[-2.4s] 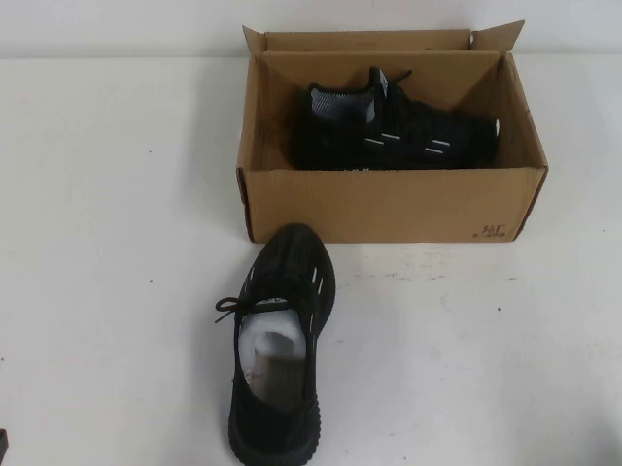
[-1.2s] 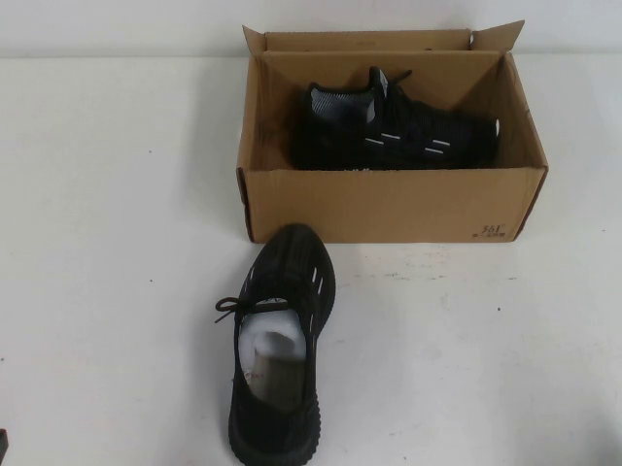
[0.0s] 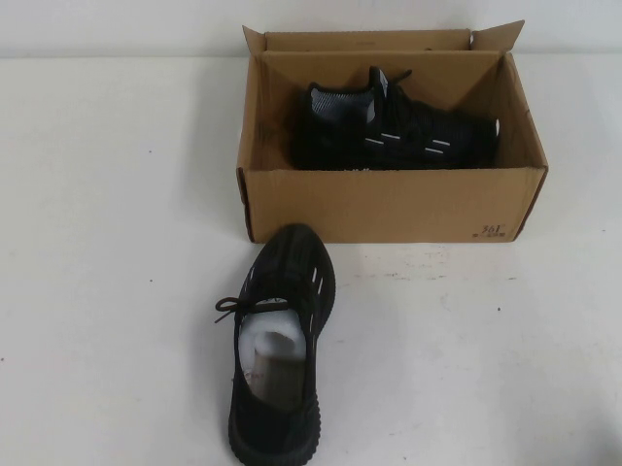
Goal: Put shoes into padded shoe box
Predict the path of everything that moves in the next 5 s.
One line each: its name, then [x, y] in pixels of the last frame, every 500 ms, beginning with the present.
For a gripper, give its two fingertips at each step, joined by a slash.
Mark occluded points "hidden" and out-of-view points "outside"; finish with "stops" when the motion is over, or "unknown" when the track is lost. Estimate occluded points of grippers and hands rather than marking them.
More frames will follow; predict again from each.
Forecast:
robot's left gripper: outside outside outside [98, 308]/[98, 308] [238, 314]/[238, 314] [240, 298]/[240, 298] [252, 291]/[252, 314] [269, 282]/[266, 319] [280, 281]/[279, 316] [282, 302]/[281, 318] [287, 300]/[287, 302]

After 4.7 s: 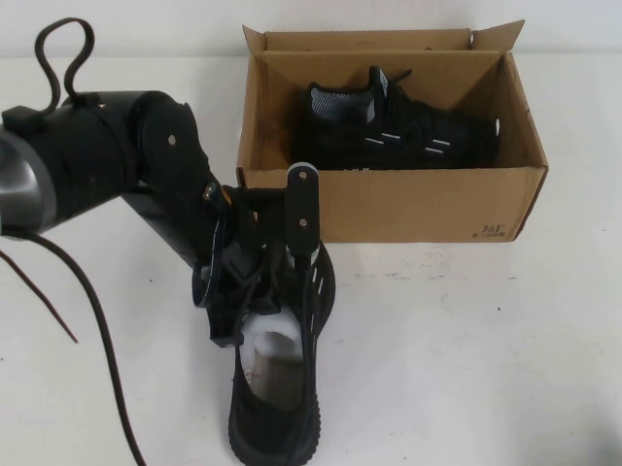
black sneaker with white stuffing: [281, 345] [297, 355] [344, 276] [371, 142] [382, 113] [391, 112] [397, 112] [390, 117] [386, 122] [385, 128] [391, 132]
robot's left gripper: [282, 310]/[282, 312] [293, 298]/[294, 300] [304, 222]/[305, 222] [322, 59]/[324, 58] [375, 58]/[377, 58] [391, 39]/[393, 38] [387, 65]/[388, 65] [374, 70]/[375, 70] [380, 79]/[382, 79] [386, 77]/[387, 76] [408, 97]/[409, 96]

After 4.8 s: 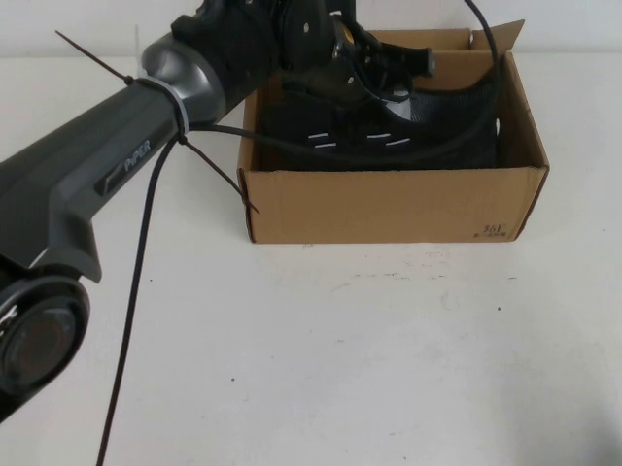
black sneaker with white stuffing: [384, 131] [400, 133] [400, 148] [404, 150] [412, 149] [414, 150] [410, 153] [407, 157] stops
robot's left gripper: [400, 95]/[401, 94] [422, 92]/[424, 91] [424, 131]/[425, 131] [431, 141]/[432, 141] [449, 116]/[450, 116] [440, 130]/[441, 130] [441, 140]/[443, 140] [437, 154]/[453, 151] [418, 124]/[461, 120] [410, 115]/[453, 115] [450, 118]/[491, 126]

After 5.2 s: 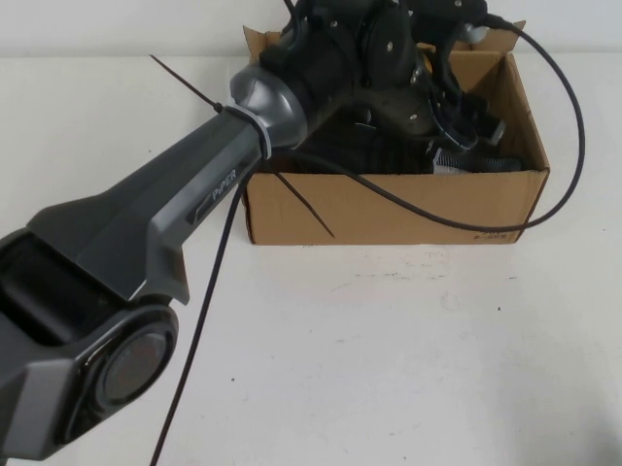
robot's left gripper: [454, 129]/[489, 139] [443, 140]/[475, 153] [445, 141]/[468, 151] [458, 141]/[460, 142] [459, 132]/[460, 133] [456, 114]/[457, 114] [445, 113]/[446, 113] [437, 140]/[438, 140] [436, 129]/[465, 133] [404, 53]/[419, 56] [299, 23]/[300, 23]

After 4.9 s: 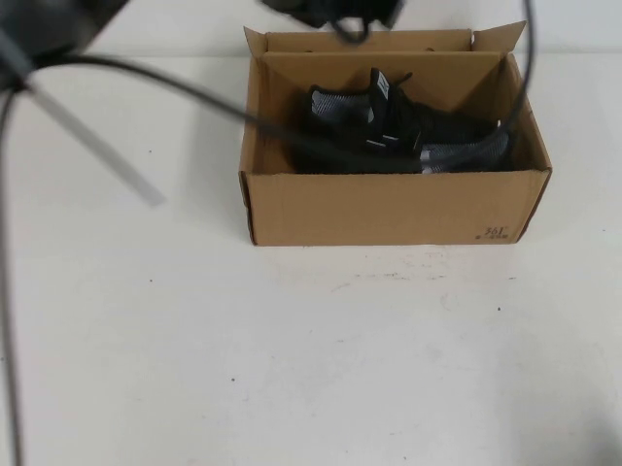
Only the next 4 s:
robot's left gripper: [333, 5]/[333, 5] [177, 123]/[177, 123] [123, 230]/[124, 230] [102, 230]/[102, 230] outside outside stops

